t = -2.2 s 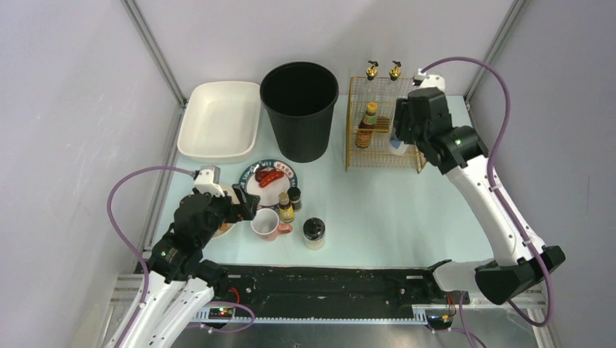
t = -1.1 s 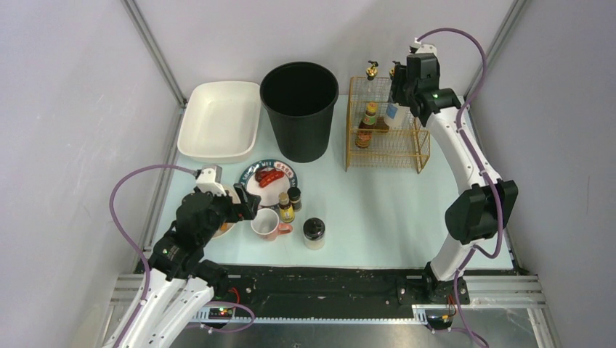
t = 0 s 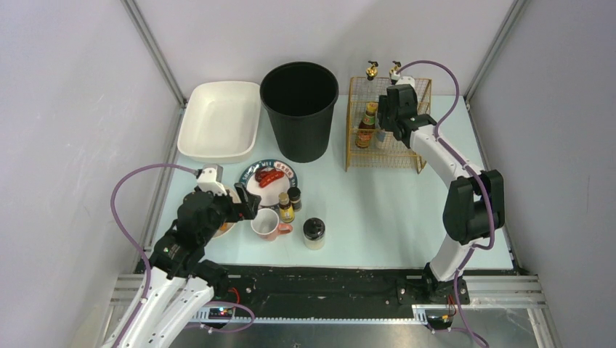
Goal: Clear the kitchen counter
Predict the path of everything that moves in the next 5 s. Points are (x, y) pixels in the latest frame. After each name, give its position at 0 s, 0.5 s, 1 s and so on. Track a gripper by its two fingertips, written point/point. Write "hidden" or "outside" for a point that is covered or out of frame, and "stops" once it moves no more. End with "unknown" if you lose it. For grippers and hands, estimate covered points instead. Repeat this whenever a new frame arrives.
wide glass jar with black lid: (314, 234) (314, 234) (314, 234) (314, 234) (314, 234) (314, 234) (314, 234) (314, 234) (316, 227) (339, 187) (386, 136)
robot's right gripper: (382, 121)/(398, 122) (382, 122)/(400, 123) (380, 118)/(405, 120) (349, 137)/(377, 133) (311, 199)/(336, 183) (300, 232)/(324, 213) (302, 240)/(326, 223) (305, 240)/(324, 226) (309, 233)/(325, 222) (336, 190)/(355, 184) (383, 133)/(404, 134)

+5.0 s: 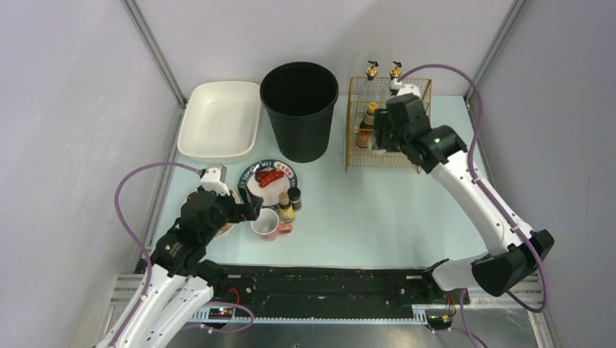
wide glass jar with black lid: (383, 138) (411, 116) (417, 112) (410, 124) (405, 131) stops
robot's right gripper: (377, 139)/(398, 139) (409, 112)/(429, 117) (413, 109)/(431, 114) (405, 121)/(423, 126) (402, 123)/(419, 128) (400, 122)/(421, 128) (403, 117)/(425, 124) (401, 113)/(426, 120) (342, 144)/(367, 141) (291, 189)/(313, 178) (274, 201)/(293, 189)

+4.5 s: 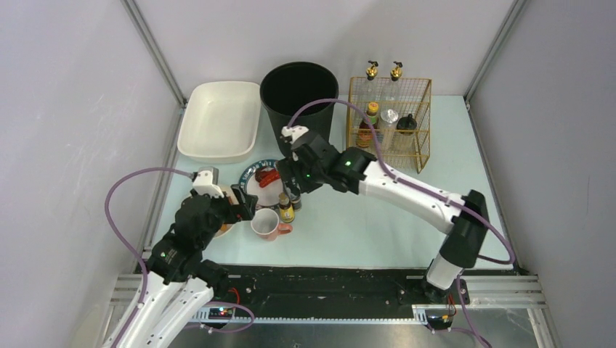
small yellow-label bottle: (286, 209) (286, 209) (286, 209) (284, 209) (303, 209) (333, 179) (350, 152) (357, 134) (364, 126) (370, 136) (370, 137)
robot's right gripper: (286, 190)/(308, 179) (274, 202)/(293, 191) (275, 204)/(288, 196) (279, 202)/(286, 197) (299, 206)/(305, 201) (334, 174)/(342, 171) (370, 120)/(379, 120) (364, 109)/(372, 108) (366, 113)/(374, 113) (372, 124)/(381, 124) (370, 124)/(378, 124)

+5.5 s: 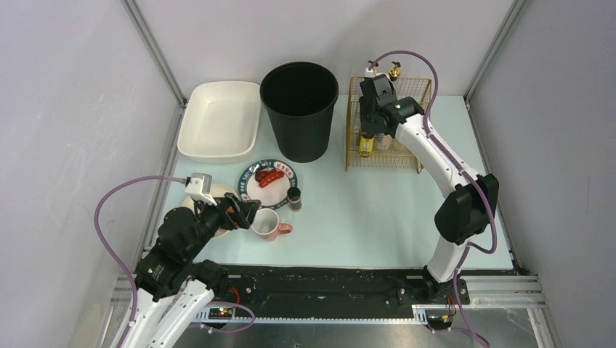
small spice jar with black cap: (295, 199) (295, 199) (295, 199) (295, 199) (295, 199) (295, 199) (295, 199) (295, 199) (295, 198) (323, 167) (380, 145)
robot's right gripper: (367, 128)/(375, 127) (369, 133)/(376, 133) (365, 134)/(379, 134) (359, 126)/(381, 126) (321, 168)/(344, 161) (294, 198)/(316, 189) (281, 199)/(306, 188) (285, 199)/(305, 190) (290, 195)/(300, 190) (318, 163)/(331, 159) (379, 140)/(392, 140)

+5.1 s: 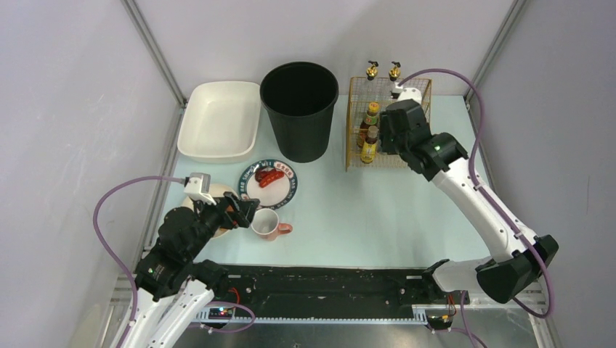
small spice jar with black cap: (386, 143) (399, 137) (396, 139) (391, 148) (391, 148) hidden hidden hidden (391, 148) stops
robot's right gripper: (383, 140)/(396, 140) (400, 131)/(413, 133) (394, 134)/(406, 136) (388, 143)/(400, 145) (385, 143)/(402, 147) (383, 134)/(405, 138) (343, 148)/(366, 146) (304, 178)/(324, 176) (287, 198)/(304, 201) (283, 203)/(296, 207) (280, 201)/(291, 205)

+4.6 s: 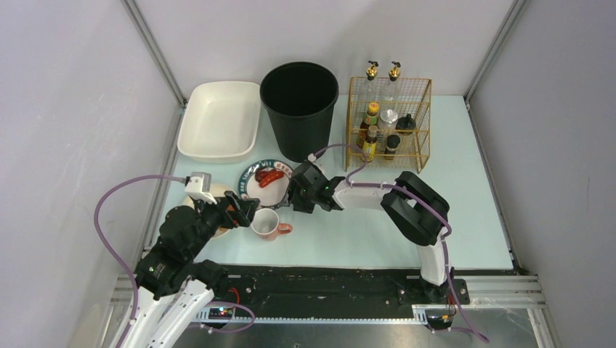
green-rimmed plate with sausages: (268, 184) (268, 184) (264, 184) (275, 186) (285, 189) (294, 186) (302, 175) (304, 176) (299, 161) (300, 128) (312, 99)
robot's right gripper: (282, 203)/(294, 208) (281, 200)/(289, 204) (286, 197)/(288, 198) (298, 193)/(300, 193) (307, 192)/(308, 192) (318, 188)/(318, 189) (329, 179)/(329, 180) (332, 179)/(333, 180) (330, 167)/(331, 167) (330, 129)/(330, 130) (337, 90)/(338, 91)

